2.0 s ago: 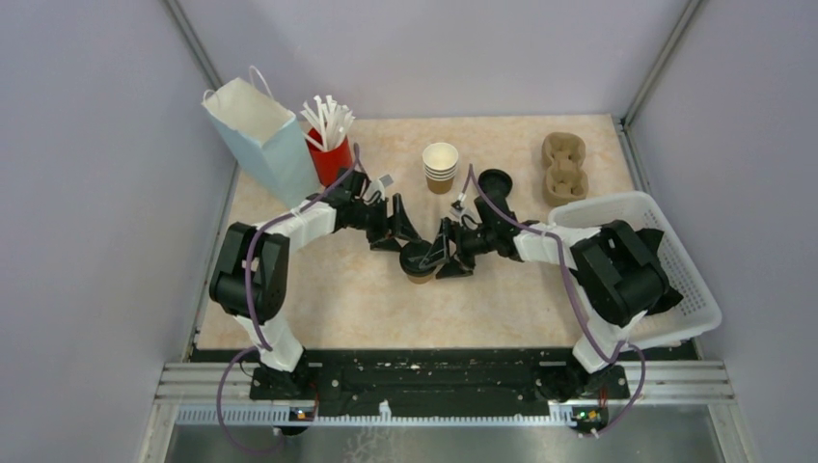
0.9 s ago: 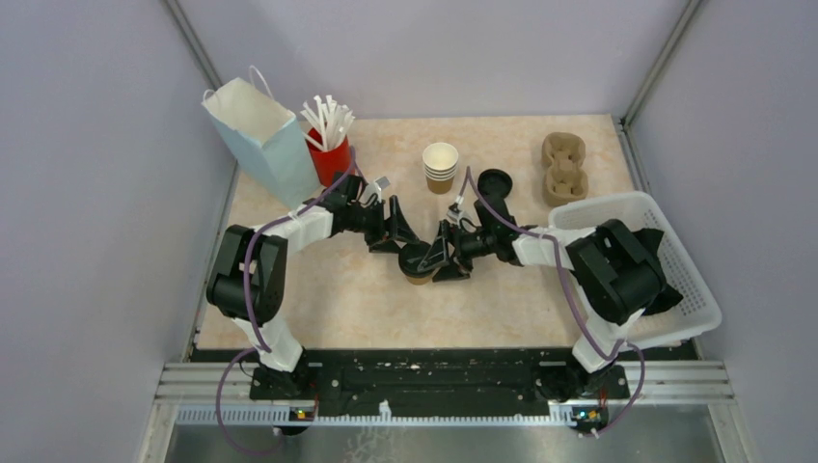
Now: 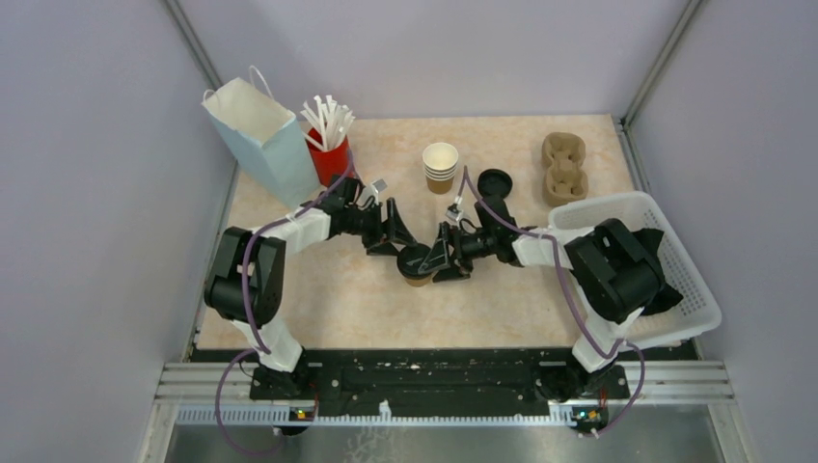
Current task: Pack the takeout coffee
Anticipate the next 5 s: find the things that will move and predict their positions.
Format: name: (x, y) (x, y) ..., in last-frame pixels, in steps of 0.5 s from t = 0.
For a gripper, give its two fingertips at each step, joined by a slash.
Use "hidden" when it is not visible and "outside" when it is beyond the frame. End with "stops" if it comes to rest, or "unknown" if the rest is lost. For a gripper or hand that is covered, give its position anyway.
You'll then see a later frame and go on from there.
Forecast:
robot's left gripper: (400, 253)/(416, 244) (394, 261)/(413, 251) (404, 281)/(420, 270) (397, 271)/(419, 258) (394, 255)/(410, 246) (397, 258)/(409, 250) (397, 259)/(409, 252) (395, 264)/(406, 257) (387, 270)/(407, 256) (392, 254)/(410, 242) (393, 257)/(410, 246)
robot's right gripper: (420, 272)/(433, 279) (423, 264)/(441, 271) (417, 248)/(431, 256) (428, 239)/(448, 248) (424, 268)/(439, 276) (420, 272)/(433, 280) (421, 275)/(433, 282) (427, 272)/(440, 279) (423, 269)/(441, 276) (417, 268)/(434, 276) (416, 274)/(432, 281)

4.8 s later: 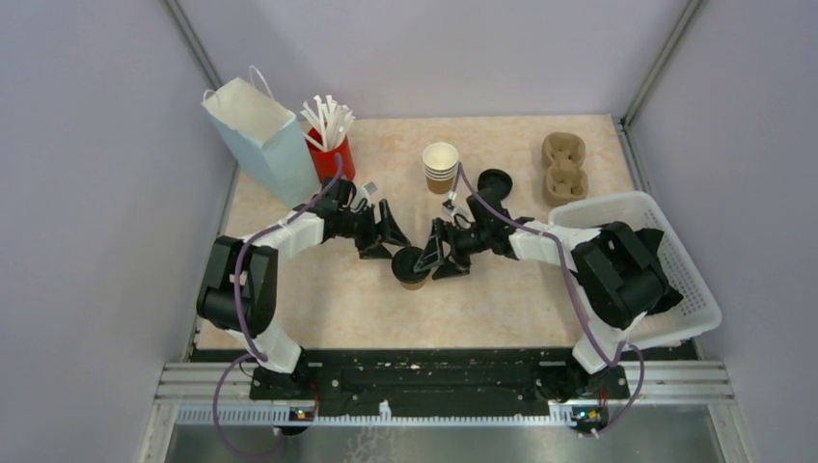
brown coffee cup with black lid: (410, 267) (410, 269) (410, 271) (412, 271) (412, 271) (412, 271) (413, 272) (415, 270) (479, 273) (530, 276) (529, 279)
robot's left gripper: (393, 256)/(410, 245) (393, 258)/(409, 247) (384, 260)/(406, 247) (344, 228)/(371, 215) (324, 245)/(353, 231) (323, 246)/(353, 232) (322, 247)/(352, 233) (324, 247)/(353, 233) (326, 246)/(356, 233) (335, 246)/(363, 233) (334, 234)/(363, 222)
robot's right gripper: (415, 270)/(432, 277) (417, 274)/(433, 280) (421, 267)/(442, 271) (400, 254)/(431, 240) (403, 271)/(432, 248) (394, 272)/(422, 249) (397, 275)/(423, 253) (400, 273)/(425, 252) (456, 269)/(485, 253) (513, 272)/(549, 266) (508, 267)/(548, 260)

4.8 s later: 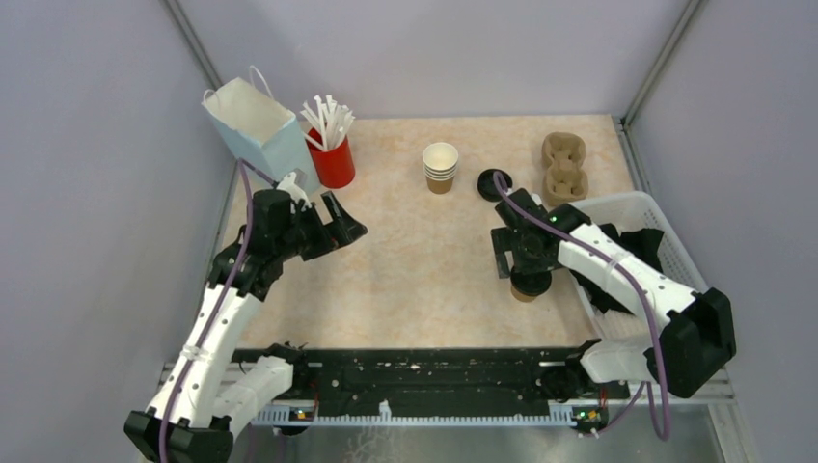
light blue paper bag: (265, 141) (265, 141) (265, 141) (265, 141) (265, 141) (265, 141) (268, 147) (288, 166) (345, 202) (373, 224) (381, 231)
robot's left gripper: (335, 241)/(364, 229) (328, 207)/(360, 195) (310, 164)/(343, 147) (231, 143)/(257, 117) (237, 139)/(257, 123) (239, 140)/(255, 127) (240, 139)/(245, 136) (239, 156)/(239, 156) (299, 193)/(299, 193) (340, 210)/(340, 210) (342, 213)/(360, 210)
robot's right gripper: (509, 273)/(548, 267) (506, 262)/(545, 257) (517, 278)/(554, 275) (496, 239)/(536, 233) (497, 207)/(536, 203) (493, 203)/(531, 201) (494, 212)/(532, 211) (503, 222)/(541, 222) (521, 244)/(560, 243) (526, 248)/(565, 251) (520, 191)/(559, 200)

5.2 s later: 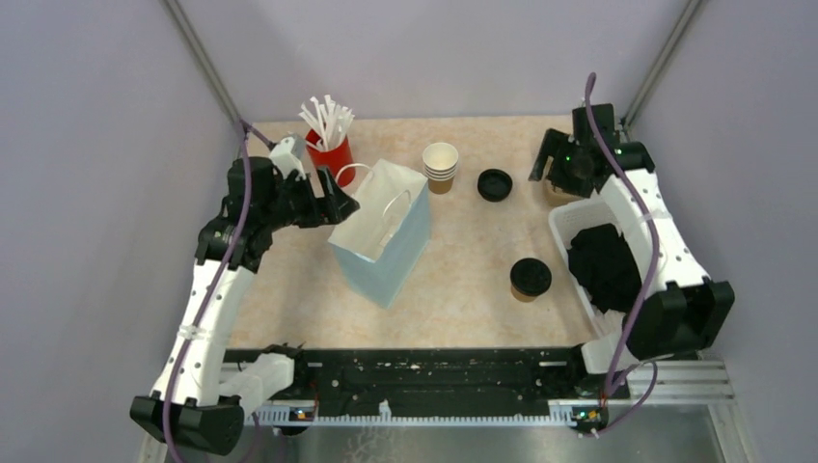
brown cardboard cup carrier: (564, 168) (564, 168) (564, 168) (564, 168) (564, 168) (563, 166) (561, 166) (560, 166) (559, 164) (549, 157) (513, 137)
robot's left gripper: (328, 207)/(357, 204) (296, 183)/(333, 180) (298, 175)/(335, 171) (297, 173)/(335, 170) (296, 173)/(334, 170) (295, 173)/(334, 170) (295, 174)/(334, 171) (295, 174)/(334, 171) stops
robot's right gripper: (533, 178)/(564, 188) (547, 169)/(564, 179) (549, 160)/(557, 164) (549, 165)/(557, 169) (548, 169)/(554, 173) (549, 169)/(552, 171) (547, 168)/(551, 171) (548, 168)/(550, 169) (552, 165)/(553, 166) (558, 166)/(560, 167) (556, 157)/(557, 157)

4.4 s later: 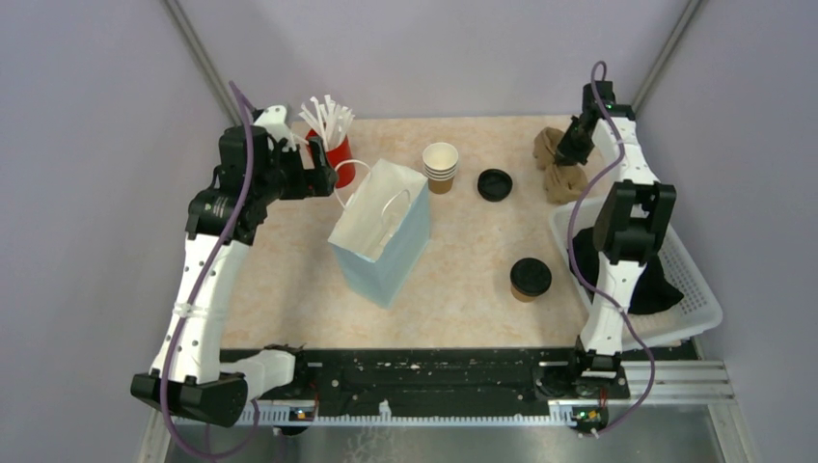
brown cardboard cup carrier: (559, 162) (523, 143) (488, 123) (465, 126) (464, 140) (462, 153) (459, 157) (456, 156) (411, 121) (308, 82) (281, 119)
robot's left gripper: (297, 177)/(335, 175) (299, 179)/(337, 177) (309, 179)/(346, 180) (328, 175)/(361, 178) (374, 160)/(390, 150) (414, 155)/(426, 144) (425, 148)/(430, 143) (428, 148)/(430, 147) (401, 139)/(401, 139) (264, 108)/(264, 108) (246, 143)/(246, 143)
robot's right gripper: (556, 164)/(557, 165) (553, 156)/(554, 156) (531, 150)/(533, 150) (485, 156)/(487, 155) (482, 178)/(483, 176) (488, 177)/(490, 176) (487, 180)/(488, 178) (485, 180)/(486, 178) (471, 177)/(503, 153) (445, 134)/(482, 121) (408, 159)/(423, 147)

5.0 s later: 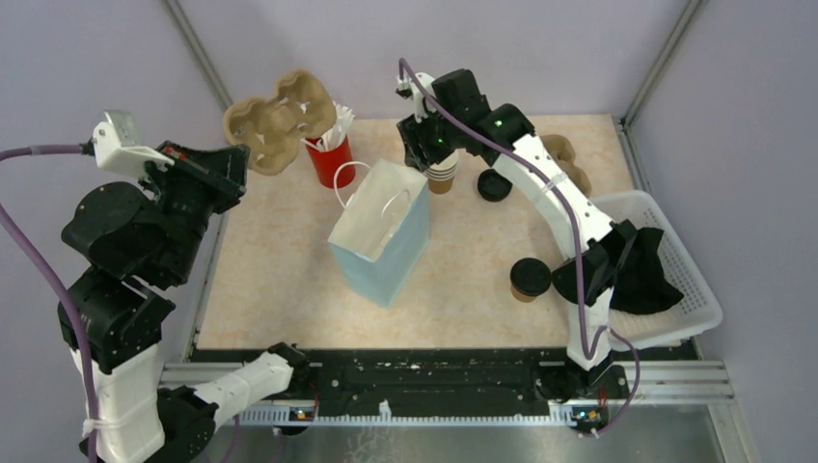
light blue paper bag: (381, 231) (395, 230) (409, 229) stops
brown cardboard cup carrier: (280, 121) (304, 143) (327, 164) (342, 195) (330, 195) (325, 195) (354, 202) (389, 210) (408, 215) stops
robot's left gripper: (246, 145)/(246, 145) (252, 152)/(252, 152) (276, 173)/(276, 173) (297, 211)/(297, 211) (296, 194)/(296, 194) (272, 202)/(272, 202) (323, 197)/(323, 197) (355, 204)/(355, 204) (374, 208)/(374, 208) (379, 215)/(379, 215) (372, 208)/(372, 208)
robot's right gripper: (407, 161)/(422, 149) (407, 164)/(408, 163) (450, 182)/(451, 182) (470, 211)/(470, 211) (468, 208)/(469, 209) (466, 207)/(467, 207) (464, 206)/(465, 206) (463, 206)/(464, 207) stops

